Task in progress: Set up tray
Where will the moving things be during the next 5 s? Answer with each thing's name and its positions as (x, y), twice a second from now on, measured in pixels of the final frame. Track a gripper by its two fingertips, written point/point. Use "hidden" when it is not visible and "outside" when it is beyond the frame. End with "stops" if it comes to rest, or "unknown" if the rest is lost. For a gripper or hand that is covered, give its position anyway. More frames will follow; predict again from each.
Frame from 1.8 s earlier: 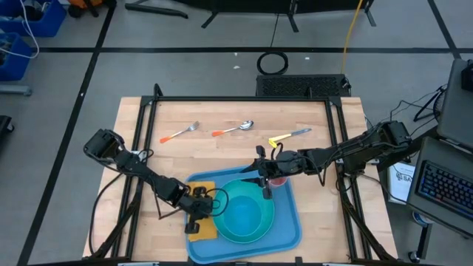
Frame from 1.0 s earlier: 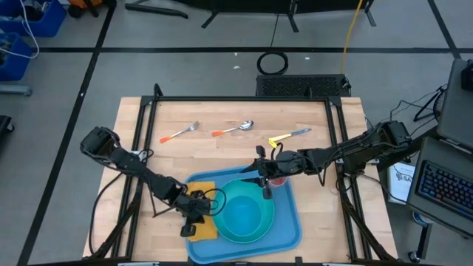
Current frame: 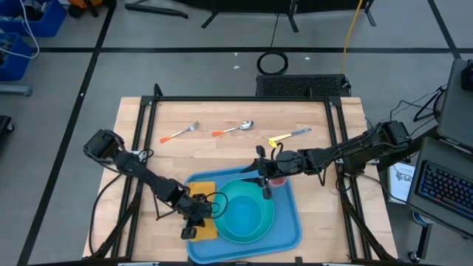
robot's left gripper: (204, 227)/(204, 227) (207, 230)/(207, 230) (209, 229)/(209, 229) (206, 230)/(206, 232) (205, 228)/(205, 229) (208, 228)/(208, 228) (209, 229)/(209, 229) (208, 228)/(207, 232) (205, 219)/(204, 224) (201, 178)/(202, 183) (193, 151)/(195, 155)

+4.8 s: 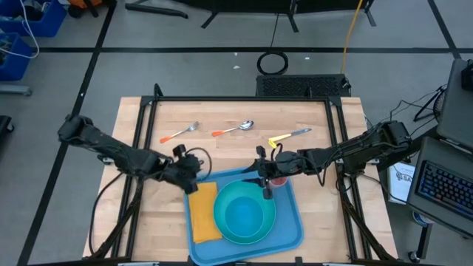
robot's left gripper: (200, 164)/(202, 168) (190, 139)/(192, 143) (184, 127)/(186, 131) (177, 127)/(179, 130) (177, 127)/(178, 130) (177, 128)/(179, 132) stops
robot's right gripper: (241, 180)/(241, 173) (242, 180)/(241, 173) (243, 183)/(242, 176) (243, 183)/(242, 176) (243, 184)/(242, 177) (243, 184)/(242, 177) (243, 184)/(242, 177) (245, 187)/(244, 180) stops

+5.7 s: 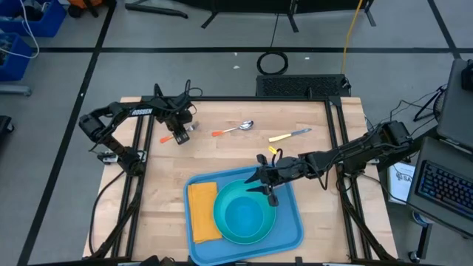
orange-handled fork: (180, 132) (180, 132) (180, 132) (181, 131) (182, 127) (183, 129) (187, 150) (192, 172) (196, 193) (200, 211) (197, 216)
robot's left gripper: (179, 131)/(180, 134) (181, 130)/(181, 131) (181, 131)/(181, 131) (183, 128)/(183, 128) (186, 118)/(186, 118) (182, 126)/(182, 126) (188, 140)/(189, 140) (191, 161)/(192, 161) (200, 194)/(201, 194) (203, 211)/(203, 211) (198, 216)/(199, 216)
robot's right gripper: (246, 190)/(244, 183) (245, 190)/(244, 183) (242, 185)/(241, 178) (241, 182)/(239, 175) (239, 177)/(238, 170) (239, 177)/(238, 170) (241, 185)/(239, 178) (245, 198)/(243, 191) (258, 207)/(255, 200) (265, 215)/(261, 208) (265, 216)/(262, 209)

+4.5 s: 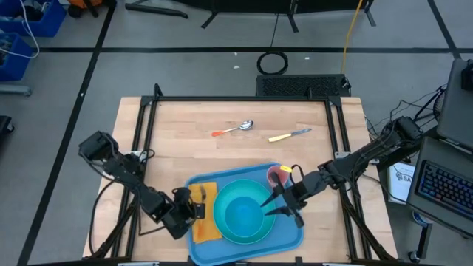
robot's left gripper: (203, 211)/(203, 211) (198, 216)/(199, 216) (196, 214)/(196, 214) (195, 213)/(197, 213) (196, 216)/(197, 216) (196, 216)/(197, 216) (197, 213)/(199, 213) (203, 179)/(205, 179) (206, 150)/(207, 151) (213, 129)/(214, 131) (219, 124)/(222, 130)
robot's right gripper: (265, 215)/(261, 208) (265, 216)/(262, 209) (266, 216)/(262, 209) (266, 216)/(262, 209) (266, 216)/(262, 209) (266, 216)/(262, 209) (266, 216)/(262, 209) (266, 216)/(262, 209) (266, 215)/(262, 208) (267, 211)/(263, 204) (256, 185)/(254, 178)

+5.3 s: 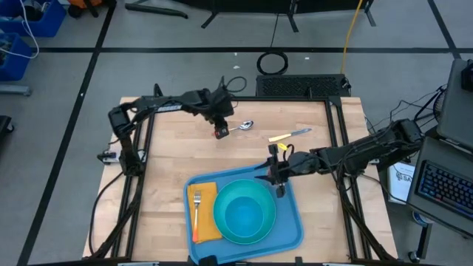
robot's right gripper: (254, 176)/(253, 170) (252, 170)/(251, 164) (251, 169)/(251, 162) (251, 169)/(251, 162) (251, 168)/(251, 161) (251, 167)/(250, 161) (251, 167)/(250, 160) (251, 171)/(250, 164) (250, 171)/(250, 164) stops

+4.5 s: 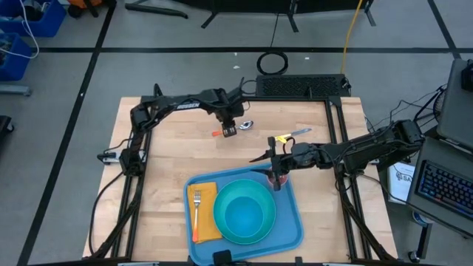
robot's left gripper: (230, 120)/(231, 125) (231, 125)/(232, 130) (235, 126)/(236, 131) (230, 128)/(231, 133) (223, 128)/(224, 133) (222, 135)/(222, 139) (233, 127)/(233, 128) (224, 147)/(224, 149) (218, 169)/(218, 171) (210, 180)/(210, 182) (209, 183)/(209, 186)
robot's right gripper: (250, 169)/(249, 162) (250, 167)/(249, 160) (250, 167)/(249, 160) (250, 167)/(249, 160) (250, 167)/(249, 160) (250, 167)/(249, 160) (251, 168)/(250, 161) (251, 155)/(251, 149) (242, 145)/(242, 140) (241, 137)/(241, 132) (240, 133)/(240, 128)

